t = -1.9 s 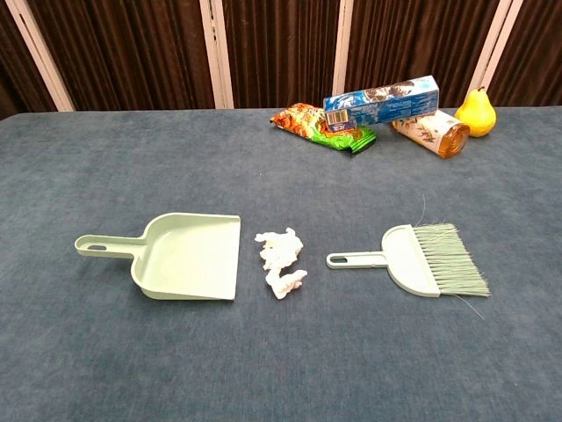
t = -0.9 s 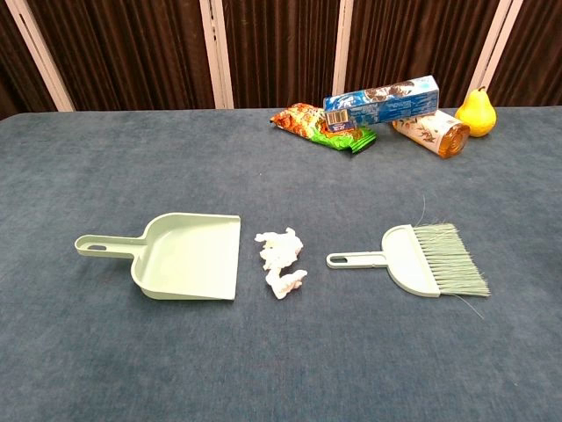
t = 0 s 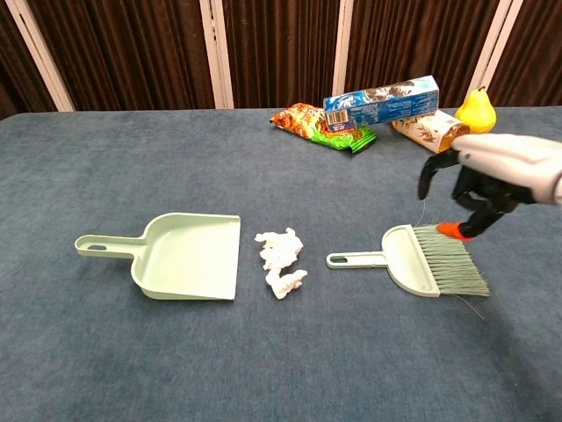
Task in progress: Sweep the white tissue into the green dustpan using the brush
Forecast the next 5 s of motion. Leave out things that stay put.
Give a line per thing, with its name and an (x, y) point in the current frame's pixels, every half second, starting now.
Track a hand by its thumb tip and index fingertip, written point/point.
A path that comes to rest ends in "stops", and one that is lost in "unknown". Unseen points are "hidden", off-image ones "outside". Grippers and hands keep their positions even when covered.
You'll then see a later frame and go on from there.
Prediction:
light green hand brush: (420, 260) (420, 260) (420, 260) (420, 260) (420, 260) (420, 262) (412, 250) (400, 212) (405, 177) (414, 172) (417, 174)
left robot hand: outside outside outside outside outside outside outside outside (9, 211)/(22, 163) (52, 230)/(72, 198) (103, 251)/(119, 224)
right robot hand: (438, 228)/(421, 197) (394, 258)/(382, 229) (384, 271)/(376, 247) (372, 268)/(366, 245) (362, 271)/(357, 247) (365, 268)/(361, 249) (365, 242)/(364, 225) (371, 181)/(372, 165) (387, 143)/(390, 123) (399, 137)/(402, 117) (405, 139)/(409, 119)

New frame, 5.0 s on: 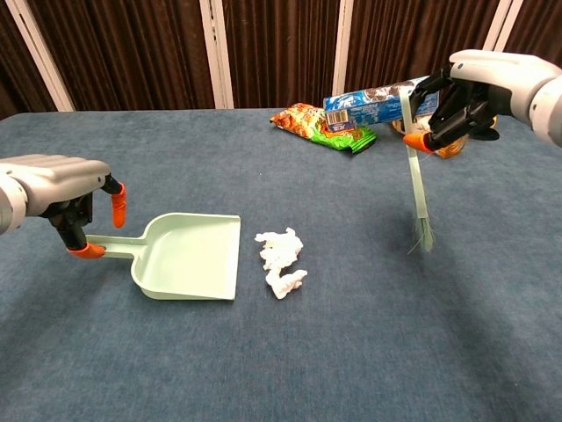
light green hand brush: (417, 174) (420, 176) (414, 181) (401, 200) (372, 226) (319, 231) (270, 200) (355, 183) (372, 235) (324, 252) (279, 239)
light green dustpan: (178, 255) (178, 255) (191, 257) (209, 260) (226, 265) (240, 268) (241, 269) (233, 268) (235, 272) (243, 274) (253, 273)
crumpled white tissue: (282, 261) (282, 261) (282, 261) (285, 262) (292, 263) (290, 270) (227, 279) (221, 279) (225, 283) (232, 285) (237, 283)
left robot hand: (103, 251)/(119, 224) (105, 255)/(118, 233) (122, 255)/(133, 234) (141, 256)/(151, 236) (157, 260)/(166, 240) (171, 267)/(179, 247) (172, 267)/(181, 247) (163, 262)/(173, 241) (165, 265)/(174, 244) (173, 269)/(181, 248) (184, 272)/(191, 251)
right robot hand: (405, 139)/(409, 119) (408, 141)/(412, 120) (405, 144)/(408, 124) (391, 163)/(391, 146) (355, 191)/(355, 174) (295, 192)/(301, 174) (257, 152)/(266, 134) (340, 142)/(346, 123) (351, 197)/(354, 180) (298, 205)/(305, 191) (265, 180)/(277, 167)

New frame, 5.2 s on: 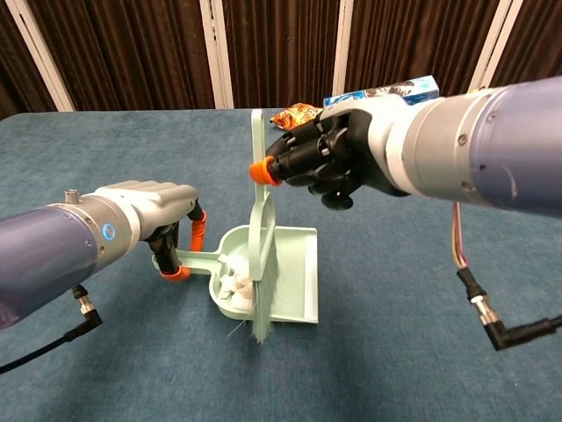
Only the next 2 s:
light green hand brush: (262, 234) (306, 178) (356, 172) (461, 161) (516, 196)
crumpled white tissue: (239, 282) (253, 283) stops
left robot hand: (188, 273)/(195, 251) (182, 277)/(198, 228) (161, 235)/(184, 174) (69, 216)/(108, 118) (10, 225)/(42, 131)
right robot hand: (251, 171)/(265, 158) (297, 127)/(307, 111) (350, 124)/(360, 106) (459, 125)/(466, 87) (504, 167)/(496, 136)

